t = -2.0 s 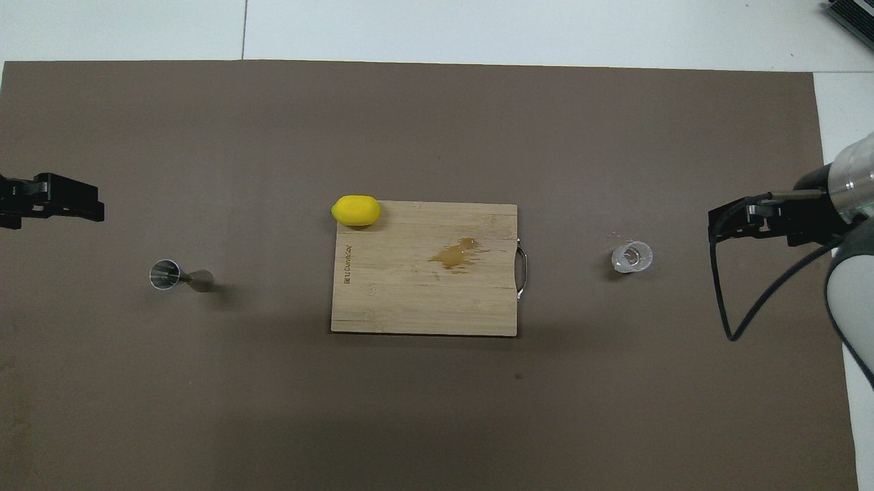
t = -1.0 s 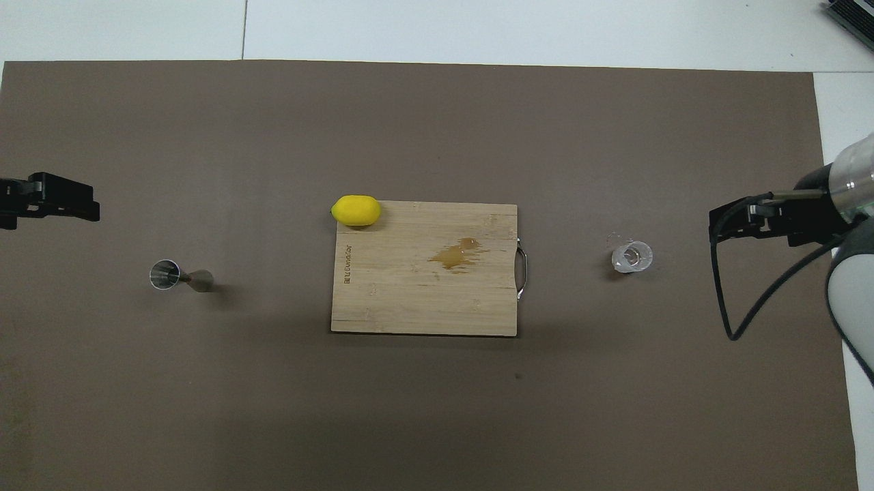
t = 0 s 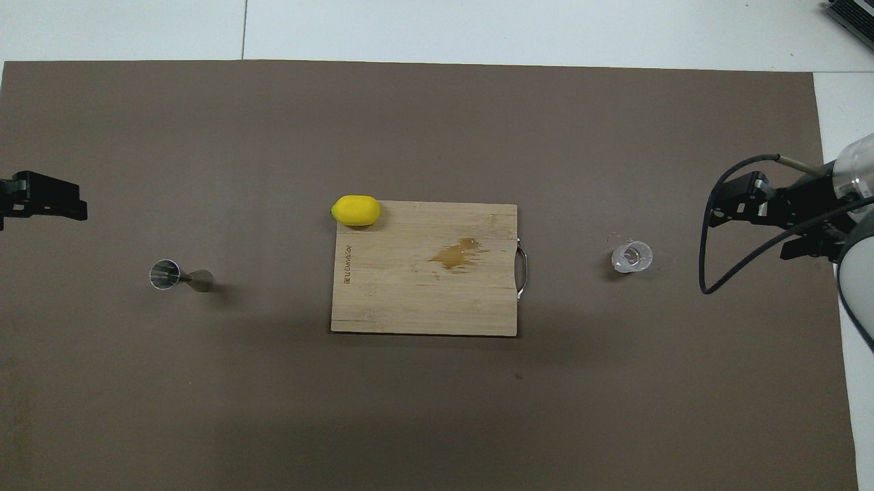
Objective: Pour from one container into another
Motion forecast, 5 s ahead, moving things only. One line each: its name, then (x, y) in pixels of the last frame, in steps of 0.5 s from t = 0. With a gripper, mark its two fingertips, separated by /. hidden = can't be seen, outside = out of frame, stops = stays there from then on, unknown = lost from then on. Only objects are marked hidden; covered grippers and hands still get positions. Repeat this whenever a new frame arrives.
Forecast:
robot's left gripper: (75, 210)/outside (68, 211)/outside (81, 226)/(5, 238) (83, 226)/(7, 237) (82, 227)/(7, 238) (102, 241)/(47, 237) (114, 258)/(84, 232) (121, 260)/(111, 219) (137, 269)/(138, 218) (132, 290)/(140, 235) (125, 293)/(128, 240)
robot's right gripper: (783, 249)/(716, 219) (737, 260)/(696, 206) (690, 252)/(678, 196) (661, 257)/(658, 206) (663, 281)/(658, 234) (641, 288)/(637, 242) (628, 288)/(623, 242) (625, 289)/(621, 243) (618, 279)/(616, 254) stops

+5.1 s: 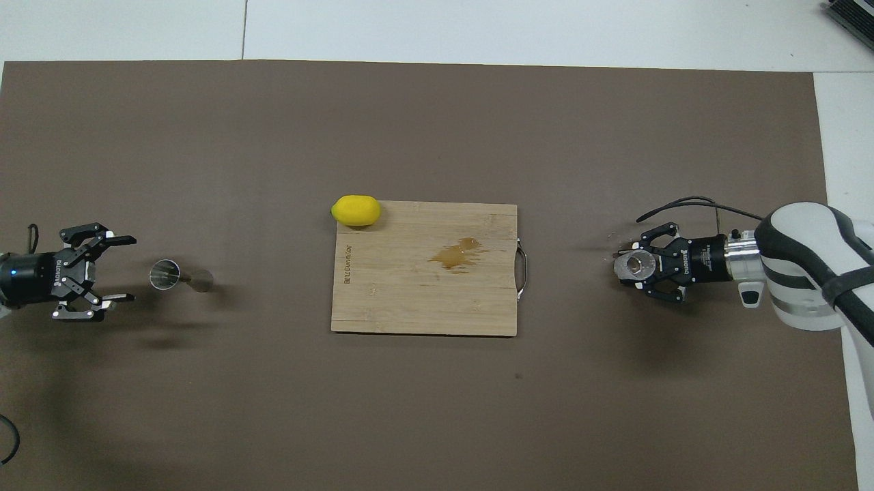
metal jigger: (179, 277) (179, 277) (179, 277) (179, 277) (179, 277) (179, 277) (179, 277) (179, 277) (180, 277) (189, 273) (212, 268)
robot's left gripper: (129, 293)/(131, 241) (159, 296)/(162, 244) (176, 302)/(181, 250) (173, 305)/(179, 252) (172, 302)/(177, 255) (175, 298)/(178, 257) (172, 295)/(174, 258) (173, 290)/(175, 262) (173, 290)/(175, 262) (182, 285)/(184, 257) (204, 279)/(207, 250)

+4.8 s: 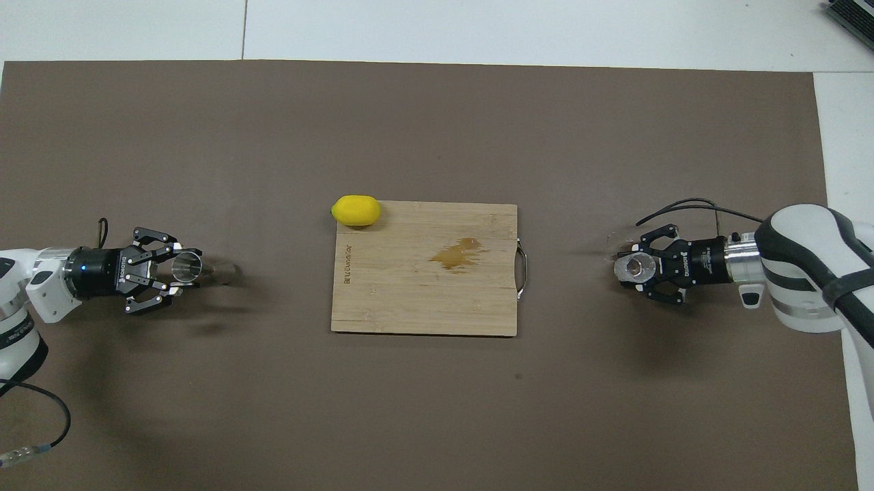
metal jigger: (202, 270) (232, 265) (283, 270) (354, 269) (426, 271) (463, 268) (470, 264) (470, 262) stops
small clear glass: (635, 266) (635, 266) (635, 266) (635, 266) (635, 266) (635, 266) (635, 266) (635, 266) (631, 264) (618, 257) (602, 253)
robot's left gripper: (195, 281)/(197, 253) (226, 276)/(229, 247) (281, 283)/(282, 253) (359, 282)/(357, 252) (435, 283)/(430, 254) (478, 280)/(469, 251) (482, 274)/(472, 246) (483, 272)/(474, 244) (482, 271)/(473, 244) (478, 282)/(461, 234) (472, 285)/(454, 236)
robot's right gripper: (622, 280)/(619, 256) (622, 280)/(619, 256) (622, 280)/(619, 256) (622, 280)/(619, 256) (622, 280)/(619, 256) (622, 281)/(619, 256) (622, 281)/(619, 256) (622, 281)/(619, 256) (621, 279)/(619, 254) (604, 272)/(601, 245) (589, 269)/(587, 241)

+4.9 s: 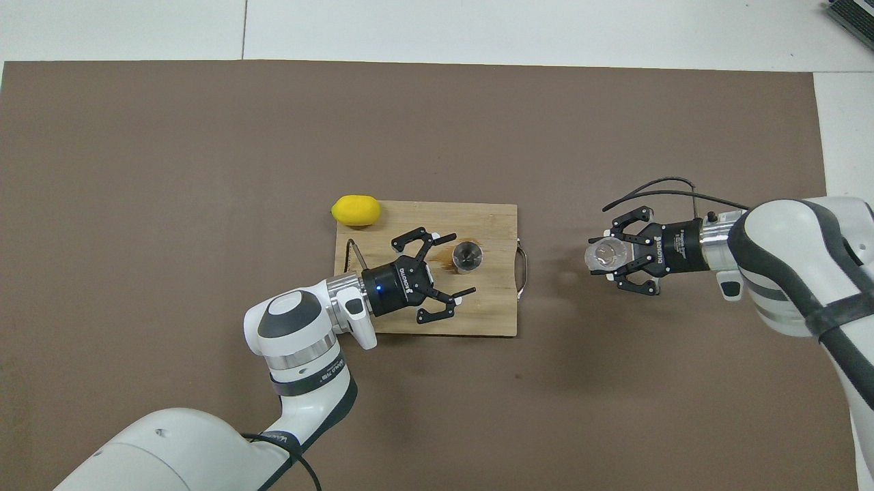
small clear glass: (606, 254) (582, 248) (557, 243) (526, 242) (506, 244) (506, 249) (500, 245) hidden hidden hidden hidden
robot's left gripper: (474, 284)/(456, 235) (462, 286)/(443, 238) (437, 282)/(418, 235) (398, 278)/(380, 229) (337, 277)/(324, 226) (255, 290)/(245, 238) (197, 295)/(194, 241) (130, 296)/(135, 238) (78, 291)/(87, 229) (78, 279)/(80, 214) (75, 281)/(65, 217)
robot's right gripper: (592, 270)/(590, 243) (570, 267)/(568, 239) (549, 262)/(547, 233) (526, 257)/(523, 228) (509, 257)/(502, 229) (514, 257)/(505, 229) (511, 256)/(500, 228) stops

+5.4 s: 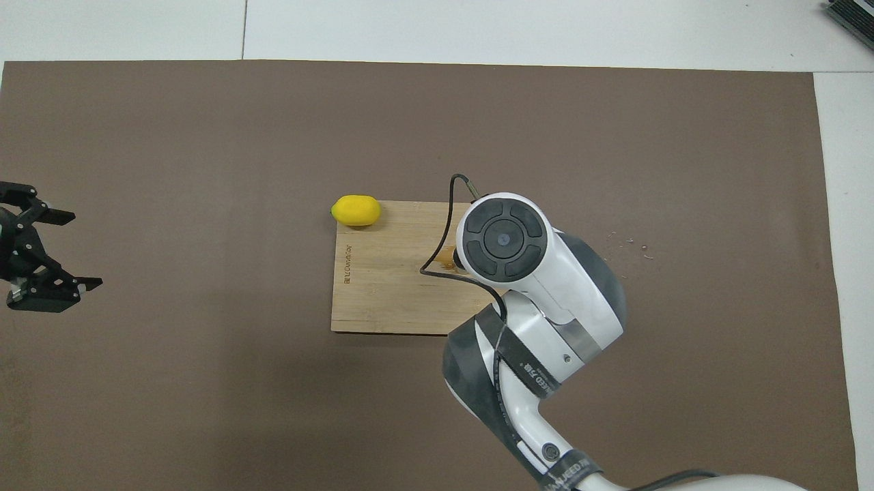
small clear glass: hidden hidden hidden hidden (508, 240) (567, 233) (610, 246) (625, 261) stops
robot's left gripper: (91, 280)/(64, 220) (102, 275)/(37, 244) (87, 274)/(16, 254) (45, 275)/outside (50, 267)/outside (77, 240)/(5, 233) (117, 201)/(48, 197) (106, 195)/(36, 194) (115, 203)/(45, 208) (106, 212)/(35, 217) (103, 215)/(31, 220)
robot's right gripper: (508, 255)/(495, 229) (509, 254)/(496, 227) (504, 254)/(493, 227) (498, 258)/(489, 230) (510, 254)/(505, 226) (563, 250)/(557, 223) (600, 262)/(594, 236) (615, 274)/(608, 249) (637, 274)/(624, 227) (638, 276)/(611, 228) (653, 264)/(606, 227)

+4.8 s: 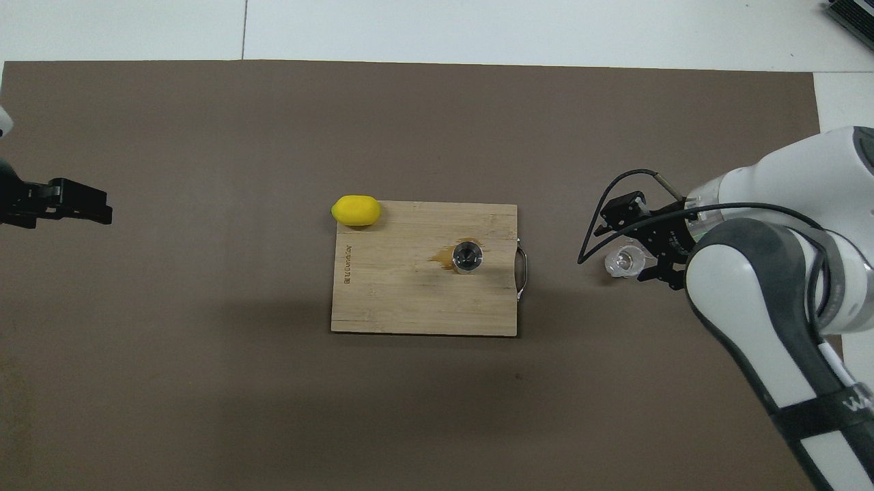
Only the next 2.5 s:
robot's right gripper: (639, 272)/(599, 232) (707, 237)/(646, 217) (776, 220)/(708, 208) (797, 246)/(724, 237) (782, 239)/(709, 232) (781, 237)/(708, 231)

